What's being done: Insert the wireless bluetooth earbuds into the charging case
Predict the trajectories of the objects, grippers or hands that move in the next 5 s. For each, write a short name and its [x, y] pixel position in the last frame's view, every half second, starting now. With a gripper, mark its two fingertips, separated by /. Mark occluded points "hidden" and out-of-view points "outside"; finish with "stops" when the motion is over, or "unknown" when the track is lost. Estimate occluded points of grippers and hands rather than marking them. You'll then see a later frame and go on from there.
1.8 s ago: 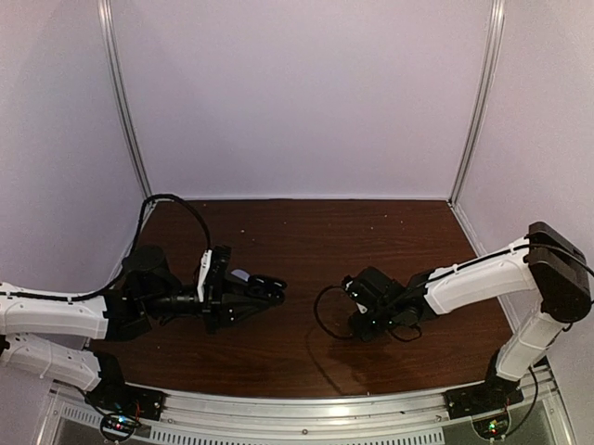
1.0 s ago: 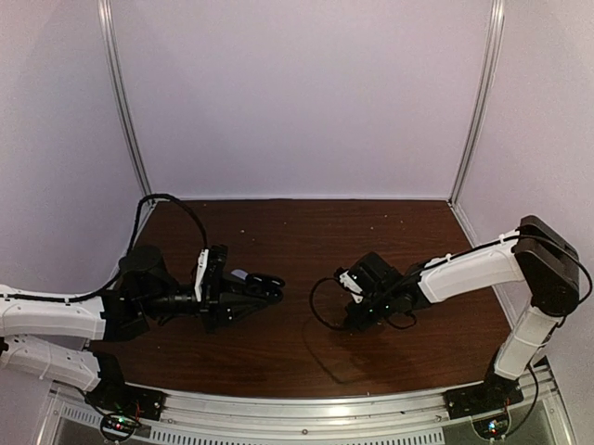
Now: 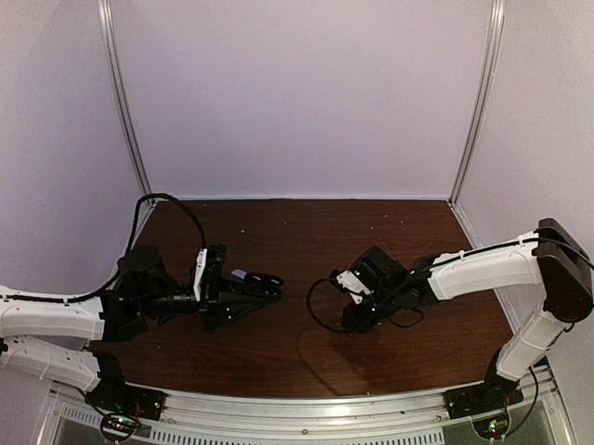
black charging case: [265, 286] [265, 286] [265, 286] [265, 286] [265, 286] [264, 288] [262, 296] [263, 305] [265, 308] stops
black earbud: [348, 321] [348, 321] [349, 321] [349, 322] [350, 323] [347, 297] [318, 285] [291, 300] hidden hidden hidden
robot's left gripper: [264, 291]/[265, 301] [264, 291]/[265, 301] [264, 291]/[265, 301] [264, 291]/[265, 301] [264, 291]/[265, 301] [264, 292]/[264, 302] [260, 303]/[259, 314] [264, 309]/[263, 320] [268, 314]/[266, 325] [271, 315]/[269, 326] [272, 318]/[270, 329]
robot's right gripper: [343, 324]/[351, 318] [344, 325]/[350, 321] [343, 326]/[350, 320] [347, 321]/[352, 317] [352, 318]/[356, 315] [353, 307]/[354, 306] [327, 271]/[328, 270] [280, 318]/[280, 317] [284, 317]/[284, 315] [287, 316]/[287, 315] [282, 320]/[283, 319]

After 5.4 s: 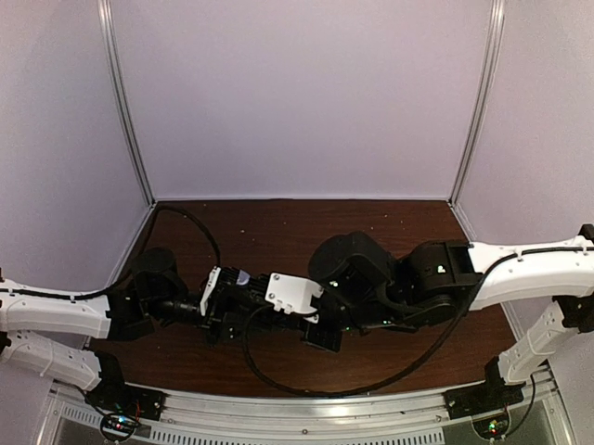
black charging case: [268, 307] [269, 309] [269, 308] [270, 308] [272, 303] [273, 282] [278, 263] [292, 252] [291, 258] [286, 258] [286, 258]
robot's left gripper: [272, 318]/[270, 329] [271, 313]/[270, 325] [272, 312]/[270, 324] [271, 312]/[270, 324] [273, 310]/[272, 321] [274, 302]/[274, 312] [267, 257]/[272, 261] [293, 255]/[299, 257] [290, 259]/[297, 260] [253, 246]/[278, 250] [219, 261]/[248, 269]
robot's right gripper: [281, 323]/[285, 310] [287, 313]/[292, 295] [289, 278]/[298, 261] [280, 291]/[288, 275] [279, 298]/[287, 281] [286, 295]/[296, 274] [332, 261]/[359, 235] [351, 258]/[383, 242] [349, 261]/[381, 244] [340, 265]/[370, 246] [335, 272]/[363, 252]

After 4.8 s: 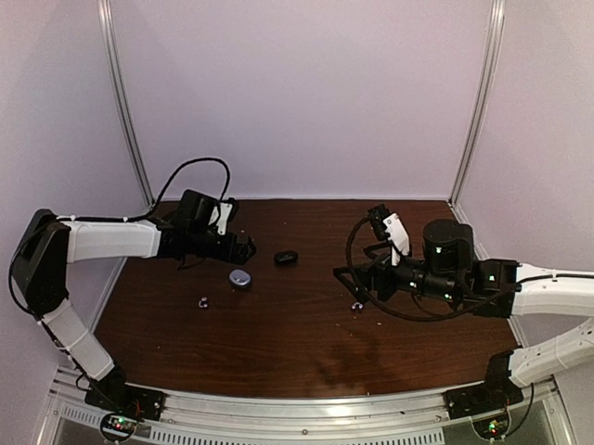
lavender charging case: [239, 278] [239, 278] hidden [248, 287] [251, 287] [256, 290] [258, 291] [264, 287] [281, 277] [294, 278] [302, 283]
robot's left gripper: [225, 244]/[254, 251] [222, 268]/[247, 281] [234, 270]/[255, 286] [241, 282]/[258, 294] [242, 281]/[258, 292] [249, 283]/[264, 295] [249, 284]/[267, 297] [254, 285]/[270, 299] [280, 260]/[296, 285] [290, 261]/[306, 290] [295, 261]/[312, 291]
robot's right gripper: [335, 271]/[365, 251] [335, 272]/[362, 252] [334, 273]/[361, 253] [334, 273]/[361, 253] [332, 273]/[359, 256] [333, 270]/[360, 255] [334, 268]/[362, 255] [336, 266]/[364, 254] [322, 270]/[338, 261] [309, 267]/[321, 260] [303, 276]/[311, 272]

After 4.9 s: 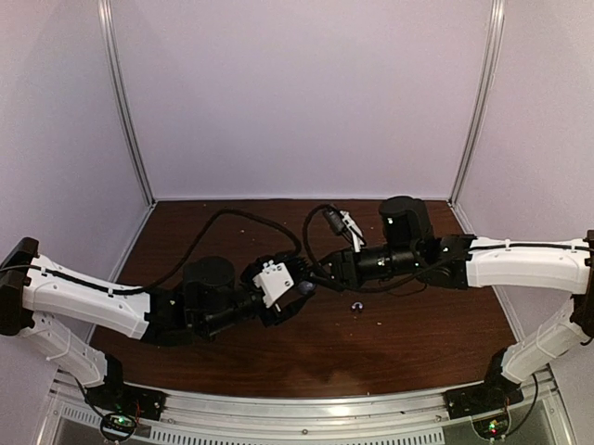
lavender charging case: [302, 283] [301, 282] [304, 272] [307, 262] [308, 266] [298, 289] [296, 295] [296, 296] [294, 294] [289, 289] [282, 283]
robot's left gripper: [295, 262]/[312, 292] [294, 259]/[311, 289] [286, 247]/[314, 289] [263, 238]/[289, 280] [292, 280]/[297, 312] [296, 283]/[297, 309] [298, 292]/[298, 309] [297, 296]/[297, 310] [293, 300]/[292, 314] [289, 294]/[290, 307] [280, 287]/[282, 299]
robot's right gripper: [303, 276]/[312, 272] [302, 275]/[307, 273] [303, 276]/[307, 274] [311, 263]/[314, 259] [314, 268]/[316, 261] [304, 293]/[304, 284] [301, 297]/[302, 288] [301, 296]/[301, 285] [303, 276]/[310, 258] [328, 250]/[341, 234] [353, 272]/[367, 267]

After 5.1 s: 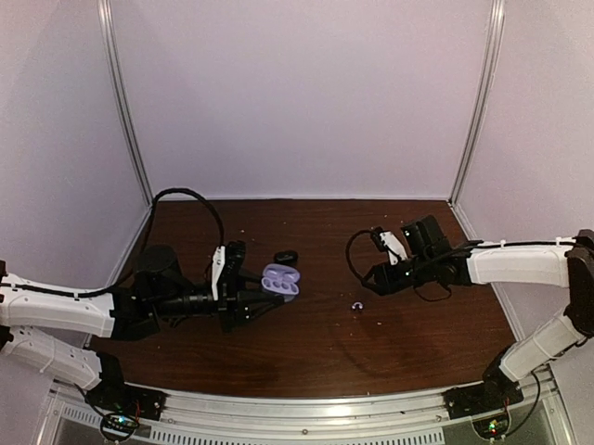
lavender charging case: [280, 282] [278, 283] [278, 283] [278, 283] [278, 283] [277, 284] [272, 289] [259, 289] [240, 280] [222, 276] [219, 274]
lavender earbud: [357, 306] [357, 306] [357, 306] [357, 309] [355, 316] [352, 323] [339, 325] [303, 323] [288, 324] [288, 324] hidden
robot's left gripper: [280, 286]/[282, 298] [277, 286]/[279, 299] [277, 287]/[279, 299] [277, 287]/[280, 299] [277, 287]/[280, 299] [277, 288]/[279, 300] [272, 293]/[275, 306] [257, 293]/[262, 305] [237, 284]/[244, 295] [222, 279]/[229, 289] [220, 278]/[227, 288]
robot's right gripper: [362, 283]/[375, 280] [362, 298]/[370, 296] [359, 298]/[366, 296] [358, 305]/[363, 303] [357, 315]/[360, 313] [350, 319]/[354, 317] [352, 322]/[354, 321] [345, 284]/[345, 284] [323, 301]/[331, 296] [280, 325]/[289, 312] [283, 335]/[292, 319]

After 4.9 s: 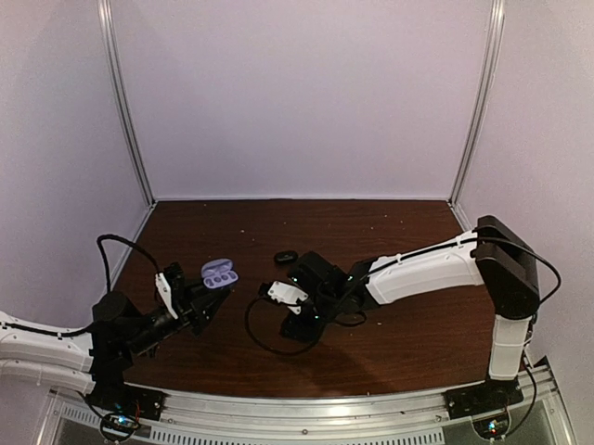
lavender charging case: [219, 274] [220, 274] [218, 274] [224, 279] [232, 291] [229, 286] [224, 284] [226, 285] [226, 286] stops
lavender earbud: hidden hidden [288, 324] [299, 317] [287, 334] [278, 340] [277, 340] [277, 340] [278, 339] [280, 331] [286, 312]
robot's left gripper: [220, 278]/[227, 288] [220, 278]/[227, 288] [219, 277]/[226, 286] [223, 282]/[230, 291] [237, 301]/[241, 312] [229, 290]/[234, 300] [225, 288]/[230, 298] [226, 289]/[231, 298] [227, 290]/[232, 300] [227, 290]/[232, 300] [230, 293]/[236, 304]
robot's right gripper: [283, 335]/[291, 319] [287, 335]/[293, 322] [288, 329]/[291, 322] [299, 324]/[302, 318] [303, 299]/[306, 292] [296, 326]/[301, 315] [281, 333]/[286, 325] [276, 341]/[283, 334] [282, 339]/[287, 334] [282, 336]/[284, 334] [290, 304]/[292, 302]

